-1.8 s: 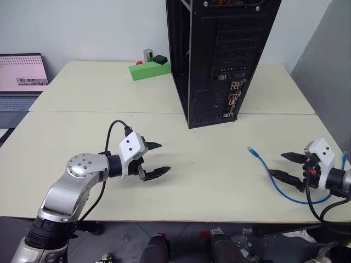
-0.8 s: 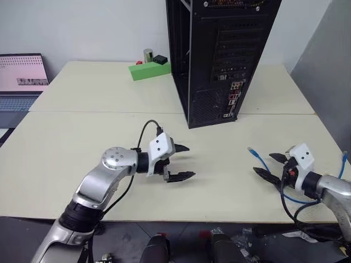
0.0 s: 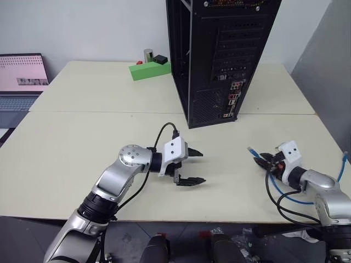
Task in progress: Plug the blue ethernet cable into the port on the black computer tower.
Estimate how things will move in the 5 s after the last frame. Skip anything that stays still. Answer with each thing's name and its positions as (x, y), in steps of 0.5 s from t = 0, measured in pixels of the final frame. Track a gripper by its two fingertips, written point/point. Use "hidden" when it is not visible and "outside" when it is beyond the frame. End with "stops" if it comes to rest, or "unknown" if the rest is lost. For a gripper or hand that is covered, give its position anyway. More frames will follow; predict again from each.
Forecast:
blue ethernet cable: (299, 182) (284, 178) (276, 180) (268, 182) (266, 181) (265, 180) (266, 178) stops
left gripper: (203, 155)/(206, 180) (202, 156)/(204, 180) (204, 159)/(204, 178) (205, 163)/(205, 174) (205, 164)/(205, 170) (206, 160)/(205, 166) (207, 158)/(206, 157) (206, 159)/(207, 155) (206, 160)/(208, 155) stops
right gripper: (259, 154)/(253, 158) (230, 156)/(229, 159) (221, 161)/(219, 165) (212, 166)/(211, 170) (212, 165)/(210, 173) (217, 156)/(211, 172) (208, 155)/(201, 168) (206, 155)/(201, 166) (207, 156)/(203, 164) (209, 157)/(206, 166) (208, 157)/(206, 163)

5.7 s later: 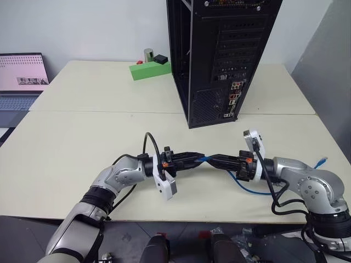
blue ethernet cable: (262, 177) (268, 172) (275, 166) (282, 159) (275, 156) (270, 155) (269, 154) stops
left gripper: (203, 161)/(205, 155) (197, 148)/(202, 147) (189, 132)/(198, 139) (186, 116)/(199, 128) (188, 107)/(203, 120) stops
right gripper: (208, 157)/(207, 161) (220, 144)/(219, 148) (236, 129)/(234, 132) (249, 113)/(246, 116) (242, 106)/(239, 108) (237, 103)/(234, 105) (236, 101)/(234, 103) (238, 100)/(235, 102) (238, 100)/(235, 102) (236, 100)/(234, 102) (235, 99)/(232, 101)

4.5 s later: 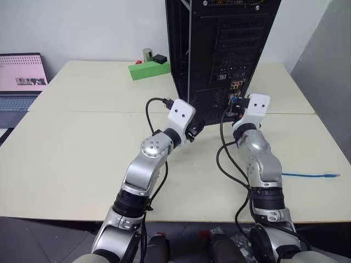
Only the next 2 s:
right gripper: (236, 100)/(234, 102) (235, 99)/(232, 101) (236, 100)/(231, 102) (236, 100)/(230, 103) (243, 104)/(234, 109)

